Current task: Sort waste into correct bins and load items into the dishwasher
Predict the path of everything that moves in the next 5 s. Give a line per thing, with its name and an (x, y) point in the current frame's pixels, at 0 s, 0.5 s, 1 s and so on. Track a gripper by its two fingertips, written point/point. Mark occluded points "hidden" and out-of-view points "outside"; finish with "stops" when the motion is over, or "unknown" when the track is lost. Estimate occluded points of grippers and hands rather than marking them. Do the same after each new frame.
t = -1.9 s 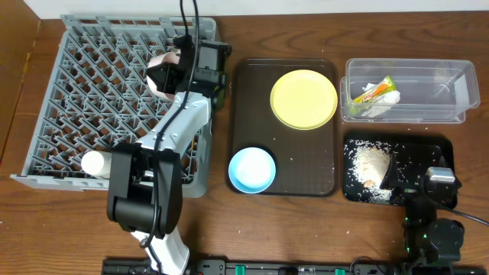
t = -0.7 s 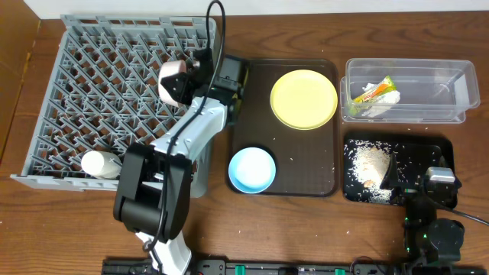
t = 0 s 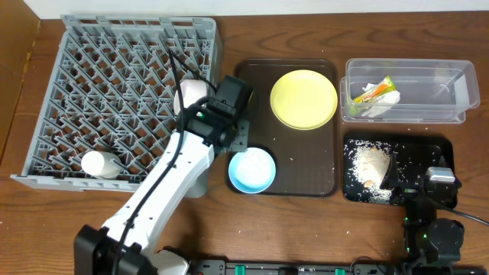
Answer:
light blue bowl: (252, 170) (252, 170) (253, 150) (254, 130) (143, 105) (142, 115) (145, 120) (148, 124) (155, 127) (165, 132) (177, 150)
robot's left gripper: (225, 136)/(242, 138) (232, 165)/(246, 166) (264, 166)/(266, 167) (233, 129)/(235, 129) (127, 109)/(128, 109) (125, 121)/(127, 121) (129, 128)/(130, 128) (130, 134)/(131, 134) (142, 136)/(143, 136) (147, 141)/(160, 143) (183, 135)/(201, 137)

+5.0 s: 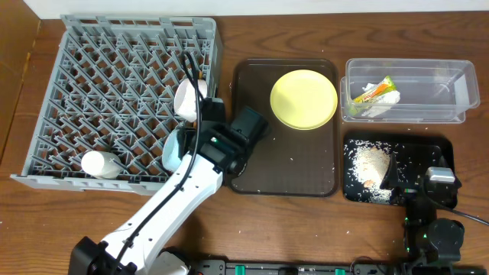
light blue bowl: (177, 150) (180, 160) stops
yellow plate: (303, 99) (303, 99) (303, 99) (308, 108) (304, 125) (315, 125) (290, 105) (206, 66) (134, 72) (130, 78) (133, 83)
robot's left gripper: (183, 135)/(201, 137) (263, 103)/(287, 105) (266, 116)/(285, 113) (281, 119)/(285, 118) (272, 130)/(280, 129) (284, 131)/(285, 131) (254, 100)/(256, 100) (165, 74)/(166, 73) (94, 83)/(95, 82) (79, 83)/(80, 83) (94, 78)/(95, 78)

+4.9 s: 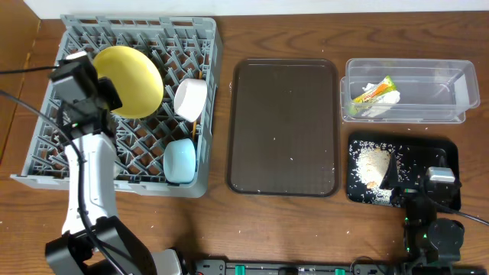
yellow plate: (128, 82) (148, 85) stops
robot's left gripper: (88, 81)/(89, 81) (114, 78)/(122, 77) (160, 95)/(192, 97) (211, 129)/(249, 146) (200, 102)/(245, 120) (185, 140)/(227, 154) (184, 156)/(223, 165) stops

